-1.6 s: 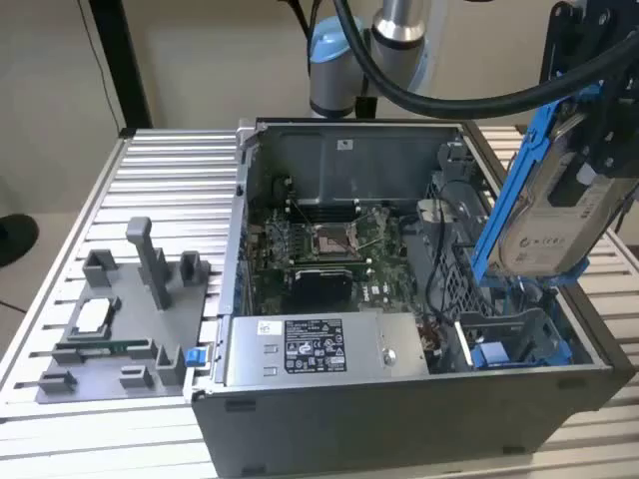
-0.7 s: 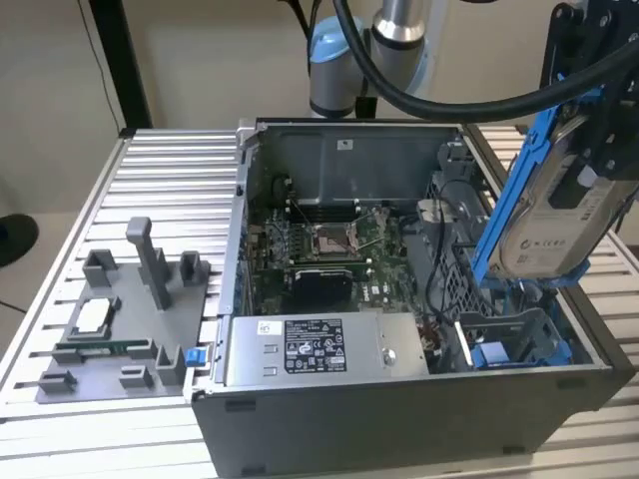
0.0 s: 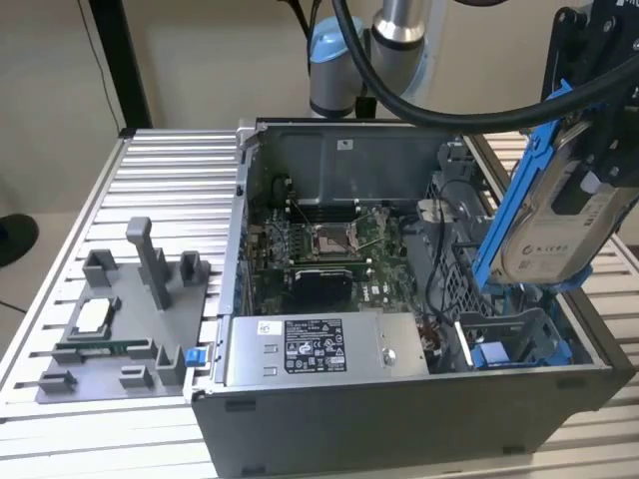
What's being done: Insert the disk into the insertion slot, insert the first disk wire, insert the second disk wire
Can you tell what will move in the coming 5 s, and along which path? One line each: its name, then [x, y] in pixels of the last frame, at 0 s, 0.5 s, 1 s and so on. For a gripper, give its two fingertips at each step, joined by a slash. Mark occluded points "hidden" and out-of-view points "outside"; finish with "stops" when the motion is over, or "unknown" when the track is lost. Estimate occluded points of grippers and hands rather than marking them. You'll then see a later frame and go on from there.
hard disk in blue caddy: [558, 199] [560, 203] [561, 206] [561, 208] [561, 211] [557, 220] [553, 228] [552, 231] stops
black robot gripper: [565, 212]/[557, 199] [567, 216]/[559, 203] [568, 219]/[560, 206] [568, 221]/[560, 208] [567, 223]/[559, 210] [563, 233]/[555, 220] [560, 240]/[552, 227] stops

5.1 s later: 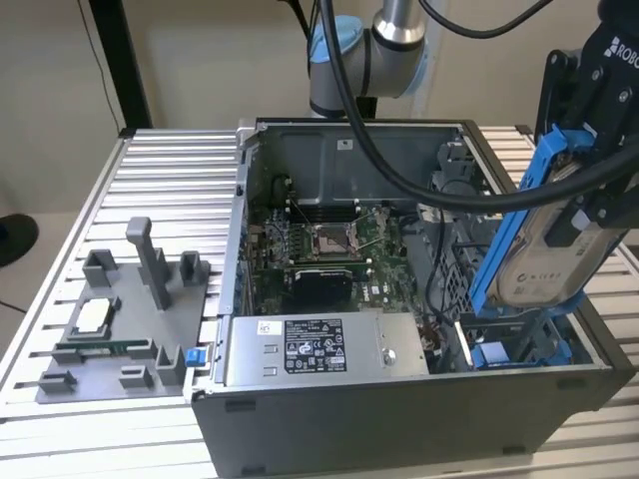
hard disk in blue caddy: [551, 234] [548, 242] [545, 251] [542, 259] [539, 264] [537, 269] [534, 274] [531, 278] [529, 283] [526, 288] [524, 293]
black robot gripper: [557, 244]/[549, 232] [554, 252]/[546, 239] [551, 260]/[543, 247] [548, 268]/[540, 255] [545, 273]/[537, 260] [542, 278]/[535, 265] [539, 283]/[532, 270] [536, 287]/[529, 274] [533, 292]/[526, 279] [530, 297]/[523, 284] [527, 302]/[521, 289]

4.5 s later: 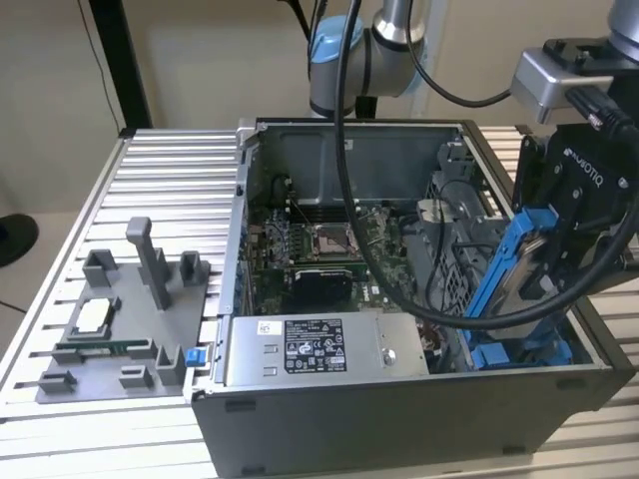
hard disk in blue caddy: [526, 288] [524, 293] [522, 297] [519, 302] [517, 306] [513, 318] [510, 330] [506, 342] [502, 354] stops
black robot gripper: [530, 297]/[523, 284] [527, 302]/[521, 289] [525, 306]/[518, 293] [522, 311]/[516, 297] [519, 315]/[513, 301] [523, 313]/[509, 291] [527, 311]/[506, 280] [530, 309]/[502, 270] [534, 307]/[498, 259] [528, 295]/[497, 251] [523, 283]/[496, 243]

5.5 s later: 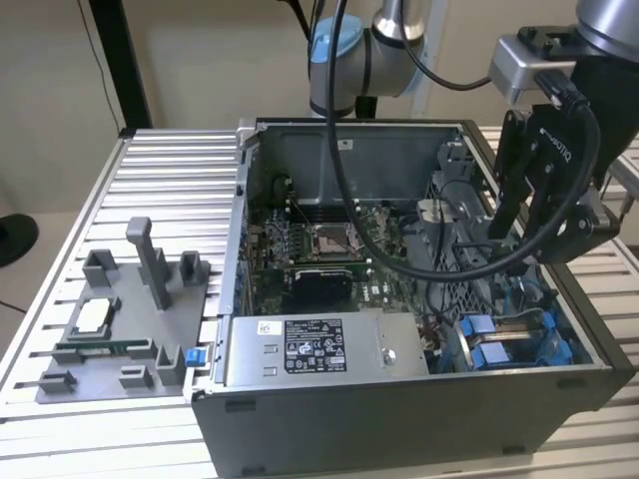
black robot gripper: [517, 271]/[495, 235] [512, 269]/[495, 235] [506, 266]/[495, 235] [502, 264]/[495, 235] [502, 264]/[495, 237] [501, 263]/[495, 239] [500, 263]/[495, 242] [500, 262]/[496, 244] [500, 263]/[496, 246] [502, 267]/[498, 250] [505, 274]/[501, 257]

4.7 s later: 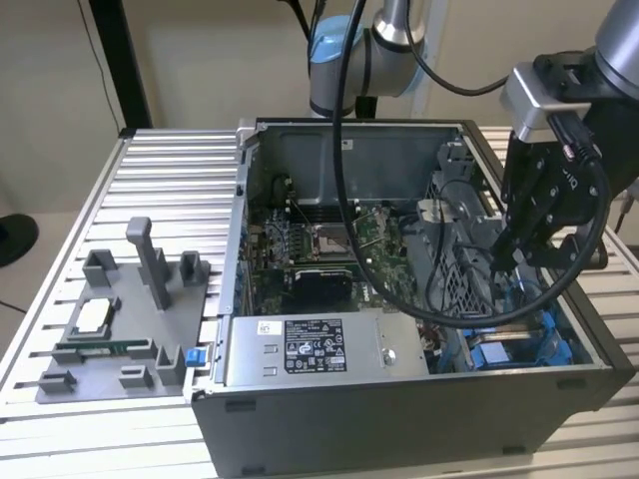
black robot gripper: [502, 268]/[498, 251] [508, 277]/[503, 260] [513, 286]/[508, 269] [518, 295]/[513, 278] [521, 300]/[516, 284] [524, 304]/[519, 290] [524, 304]/[519, 291] [524, 305]/[519, 292] [524, 306]/[519, 294] [525, 310]/[520, 298] [526, 314]/[521, 303]

